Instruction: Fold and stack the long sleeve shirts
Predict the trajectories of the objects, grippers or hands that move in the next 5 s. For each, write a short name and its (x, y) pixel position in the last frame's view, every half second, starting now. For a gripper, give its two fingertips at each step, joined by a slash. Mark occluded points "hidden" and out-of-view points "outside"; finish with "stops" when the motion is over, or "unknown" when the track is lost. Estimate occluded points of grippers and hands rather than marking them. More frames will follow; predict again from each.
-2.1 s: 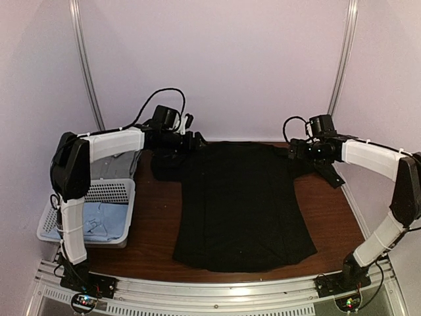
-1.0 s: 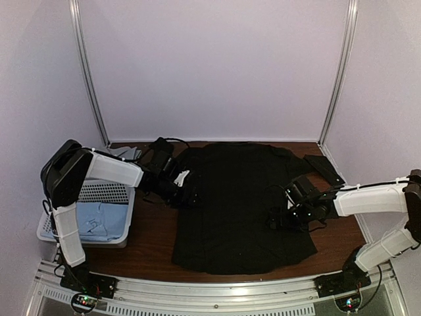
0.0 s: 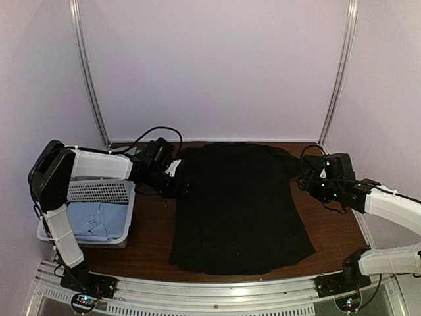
left gripper: (189, 191)/(186, 195) (191, 188)/(188, 192) (188, 184)/(186, 188) (192, 184)/(189, 188) (195, 184)/(193, 188) (195, 184)/(193, 188) (195, 185)/(193, 189) (195, 186)/(192, 190) (192, 182)/(189, 186) (188, 174)/(186, 178) (189, 164)/(186, 169)
right gripper: (297, 182)/(300, 188) (294, 168)/(296, 175) (310, 167)/(314, 173) (316, 167)/(321, 173) (320, 168)/(325, 173) (317, 172)/(321, 175) (311, 180)/(315, 183) (307, 186)/(310, 188) (308, 179)/(311, 181) (308, 164)/(310, 167) (297, 136)/(298, 140)

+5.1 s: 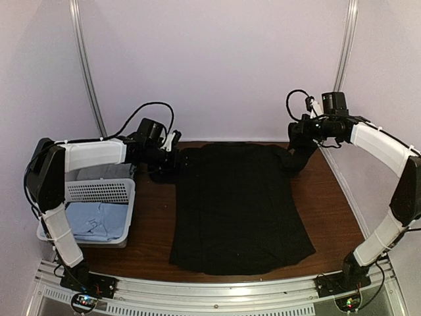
left gripper: (189, 161)/(186, 166) (212, 156)/(211, 163) (220, 151)/(219, 162) (223, 150)/(222, 162) (221, 152)/(220, 162) (215, 156)/(215, 162) (215, 156)/(214, 160) (215, 155)/(215, 159) (215, 152)/(215, 156) (210, 138)/(210, 143) (220, 153)/(218, 162)
right gripper: (293, 128)/(295, 132) (247, 137)/(247, 141) (224, 143)/(224, 147) (219, 145)/(220, 149) (222, 149)/(223, 153) (229, 158)/(230, 162) (228, 166)/(229, 170) (224, 160)/(225, 164) (222, 154)/(223, 158) stops

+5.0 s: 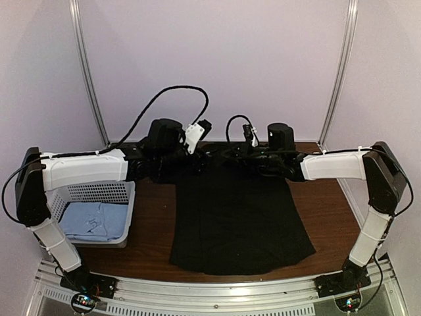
black long sleeve shirt: (232, 205) (232, 205) (232, 205) (232, 205) (232, 205) (230, 204) (229, 203) (226, 201) stops
left gripper: (220, 153)/(218, 162) (223, 159)/(220, 167) (227, 160)/(224, 166) (231, 159)/(228, 163) (224, 162)/(221, 165) (207, 145)/(205, 149) (195, 135)/(194, 139) (179, 128)/(178, 131) (170, 126)/(169, 130) (164, 125)/(162, 128) (164, 125)/(162, 128)
right gripper: (222, 151)/(223, 155) (222, 153)/(222, 157) (222, 153)/(223, 157) (222, 152)/(223, 156) (235, 148)/(236, 155) (263, 160)/(265, 166) (286, 194)/(289, 200) (292, 212)/(295, 218) (294, 220)/(297, 225) (294, 225)/(296, 229) (299, 230)/(302, 233)

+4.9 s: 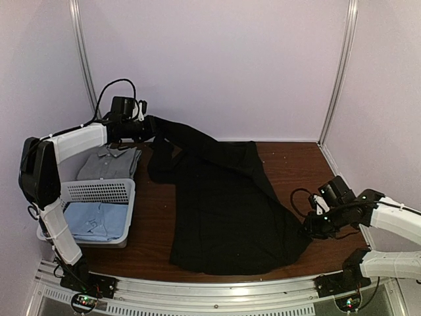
left gripper: (164, 125)/(162, 128) (162, 124)/(161, 128) (153, 121)/(151, 124) (152, 116)/(151, 119) (154, 110)/(153, 113) (166, 120)/(165, 124) (176, 126)/(175, 130) (185, 132)/(184, 135) (200, 145)/(198, 149) (217, 160)/(213, 163) (233, 175)/(229, 178)
right gripper: (300, 230)/(303, 233) (291, 228)/(294, 231) (266, 230)/(268, 232) (259, 233)/(262, 236) (257, 237)/(260, 239) (252, 231)/(256, 237) (251, 202)/(254, 208) (249, 171)/(253, 176) (251, 166)/(254, 172) (253, 165)/(255, 171) (255, 164)/(257, 170)

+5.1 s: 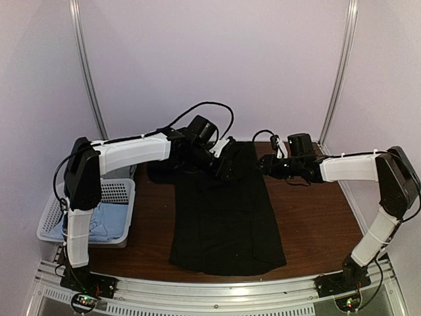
left gripper: (236, 177)/(231, 180) (227, 173)/(221, 176) (222, 172)/(216, 175) (212, 169)/(207, 173) (205, 168)/(201, 172) (205, 166)/(201, 170) (206, 163)/(202, 167) (208, 169)/(204, 173) stops
right gripper: (255, 164)/(257, 170) (253, 182)/(256, 187) (252, 189)/(255, 194) (248, 158)/(250, 162) (238, 122)/(240, 126) (231, 134)/(234, 138) (230, 174)/(232, 178) (241, 209)/(245, 213) (241, 216)/(244, 220) (245, 209)/(248, 213) (250, 202)/(253, 205)

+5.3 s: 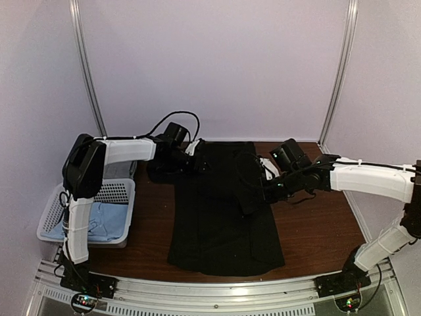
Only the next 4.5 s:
left gripper: (211, 169)/(207, 173) (216, 167)/(212, 171) (227, 173)/(223, 177) (234, 169)/(231, 173) (234, 169)/(231, 173) (230, 166)/(226, 170) (224, 163)/(220, 167) (224, 159)/(221, 163) (224, 160)/(220, 164) (221, 166)/(217, 170)
right gripper: (253, 196)/(256, 199) (280, 196)/(283, 199) (296, 197)/(298, 200) (298, 196)/(300, 199) (295, 196)/(297, 199) (288, 197)/(290, 201) (278, 204)/(280, 207) (275, 202)/(276, 205) (278, 213)/(280, 217) (275, 202)/(278, 207)

